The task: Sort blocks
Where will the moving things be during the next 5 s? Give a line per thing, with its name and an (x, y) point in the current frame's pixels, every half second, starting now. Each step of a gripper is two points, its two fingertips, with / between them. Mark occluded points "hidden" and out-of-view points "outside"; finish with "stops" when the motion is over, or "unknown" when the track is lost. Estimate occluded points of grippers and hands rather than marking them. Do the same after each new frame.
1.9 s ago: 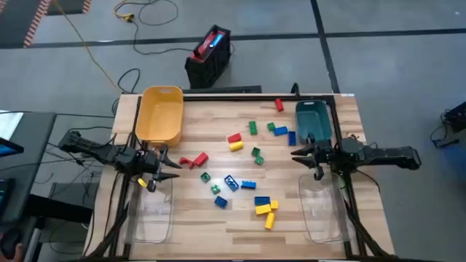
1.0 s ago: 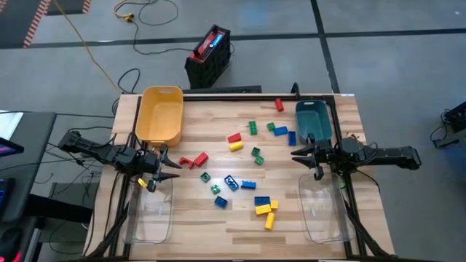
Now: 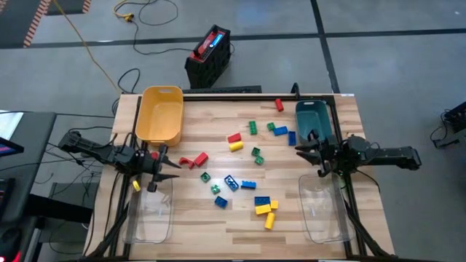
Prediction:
robot's left gripper: (181, 169)/(179, 176) (181, 169)/(179, 176) (182, 154)/(182, 161) (181, 151)/(182, 158) (181, 149)/(182, 157) (179, 147)/(181, 156) stops
robot's right gripper: (297, 153)/(295, 148) (296, 148)/(295, 144) (285, 145)/(285, 141) (261, 149)/(261, 144) (251, 165)/(252, 153) (248, 180)/(249, 165) (245, 191)/(244, 178) (247, 194)/(247, 181) (252, 186)/(252, 181) (253, 179)/(253, 175) (263, 150)/(264, 146)

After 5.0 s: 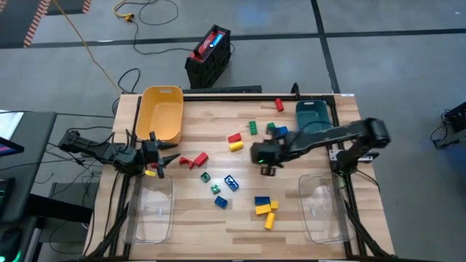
blue block: (280, 131) (280, 131) (280, 131) (280, 131) (280, 131) hidden (280, 131) (280, 131) (283, 131) (299, 121) (312, 122)
robot's left gripper: (178, 145)/(180, 154) (178, 145)/(180, 153) (176, 142)/(179, 151) (176, 142)/(179, 151) (181, 141)/(184, 149) (193, 151)/(196, 159) stops
robot's right gripper: (263, 150)/(264, 146) (303, 125)/(306, 122) (311, 122)/(314, 119) (312, 123)/(318, 116) (293, 123)/(298, 114) (275, 134)/(276, 124) (278, 136)/(278, 126) (278, 136)/(279, 126) (281, 136)/(281, 131) (291, 119)/(292, 115) (308, 123)/(310, 120)

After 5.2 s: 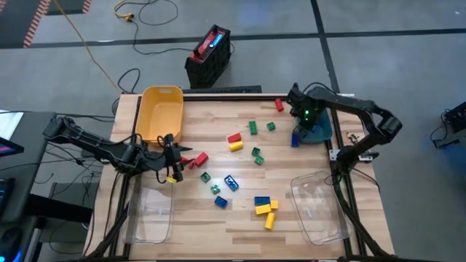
yellow cylinder block: (236, 146) (236, 146) (236, 146) (236, 146) (236, 146) (236, 146) (236, 146) (236, 146) (237, 146) hidden (225, 158)
robot's left gripper: (193, 150)/(195, 159) (193, 149)/(195, 159) (193, 150)/(195, 158) (194, 151)/(195, 160) (206, 149)/(207, 158) (222, 148)/(223, 157) (234, 146)/(236, 155) (236, 142)/(238, 150) (238, 145)/(240, 153) (236, 148)/(237, 156) (210, 152)/(212, 160)
robot's right gripper: (307, 129)/(309, 126) (307, 131)/(312, 123) (291, 124)/(296, 115) (258, 140)/(260, 129) (246, 152)/(247, 141) (249, 151)/(252, 139) (251, 152)/(255, 140) (252, 154)/(256, 142) (252, 156)/(256, 144) stops

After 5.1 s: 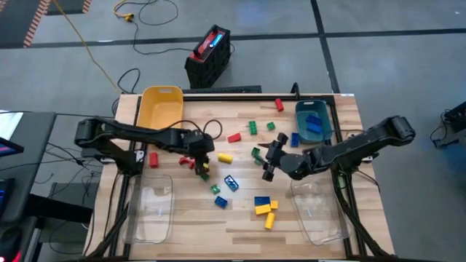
yellow cylinder block: (225, 158) (226, 156) (228, 149) (228, 147) (227, 150) (226, 153) stops
red rectangular block: hidden hidden (201, 159) hidden hidden (151, 188) hidden hidden hidden (154, 205) (154, 205)
robot's left gripper: (207, 151)/(209, 159) (199, 152)/(204, 163) (200, 154)/(204, 162) (203, 152)/(204, 157) (188, 153)/(189, 159) (151, 186)/(151, 193) (150, 199)/(149, 206) (154, 201)/(153, 209) (145, 192)/(145, 202) (142, 160)/(149, 166) (153, 158)/(160, 163)
robot's right gripper: (253, 157)/(258, 145) (250, 159)/(255, 147) (250, 159)/(255, 147) (250, 158)/(255, 146) (254, 149)/(260, 138) (263, 132)/(271, 122) (260, 141)/(267, 130) (260, 143)/(267, 132) (260, 142)/(267, 130) (259, 137)/(267, 126) (258, 136)/(266, 124)

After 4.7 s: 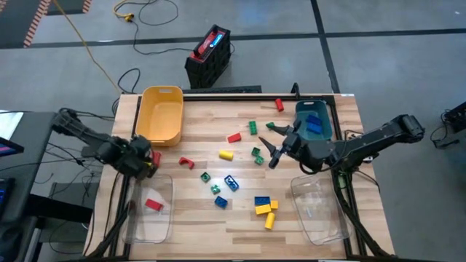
red rectangular block: (154, 205) (154, 205) (153, 206) (152, 210) (152, 213) stops
clear plastic bin: (149, 209) (149, 209) (149, 210) (149, 214) (149, 216) stops
robot's left gripper: (144, 156)/(151, 161) (157, 156)/(164, 162) (157, 158)/(162, 164) (152, 158)/(157, 164) (152, 159)/(157, 166) (151, 161)/(156, 168) (147, 160)/(151, 167) (141, 160)/(142, 169) (141, 152)/(142, 160) (144, 152)/(144, 161) (151, 158)/(157, 164)

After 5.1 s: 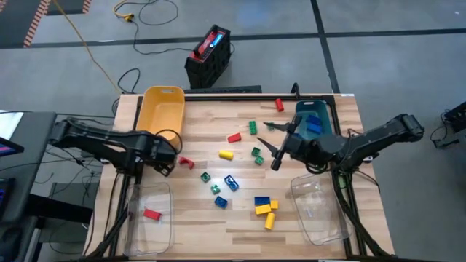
yellow plastic bin: (161, 116) (161, 116) (161, 116) (159, 114) (154, 108) (159, 107) (159, 107) (159, 107) (160, 109) (172, 112) (183, 115)
robot's left gripper: (152, 160)/(159, 165) (155, 165)/(162, 168) (152, 160)/(160, 163) (150, 158)/(158, 162) (150, 161)/(159, 167) (153, 157)/(162, 164) (165, 131)/(174, 140) (173, 125)/(179, 133) (170, 137)/(170, 140) (163, 139)/(163, 140) (164, 143)/(165, 144)

